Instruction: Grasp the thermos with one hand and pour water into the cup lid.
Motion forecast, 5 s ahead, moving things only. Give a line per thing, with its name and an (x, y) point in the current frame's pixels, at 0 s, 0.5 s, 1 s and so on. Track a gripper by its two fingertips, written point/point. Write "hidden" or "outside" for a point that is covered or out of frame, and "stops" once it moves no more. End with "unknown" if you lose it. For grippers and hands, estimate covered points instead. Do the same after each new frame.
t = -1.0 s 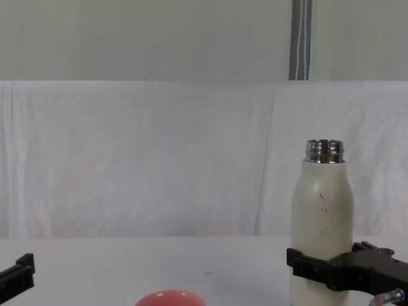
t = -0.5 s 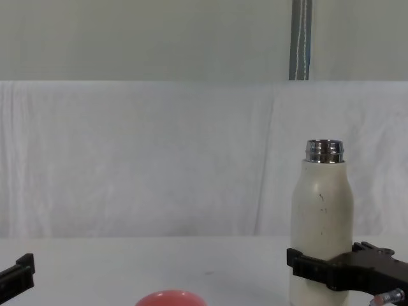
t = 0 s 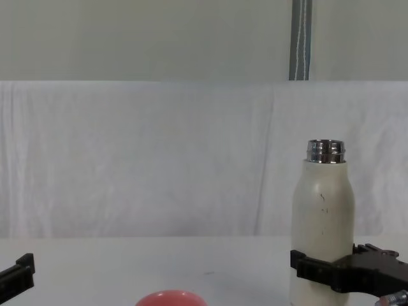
robot's right gripper: (290, 251)/(336, 244) (293, 262)/(339, 255) (307, 276)/(353, 269) (321, 280)/(368, 274) (348, 274)/(398, 267) (367, 259)/outside (354, 260)/(407, 252) (339, 261)/(393, 251) (326, 268)/(381, 257) stops

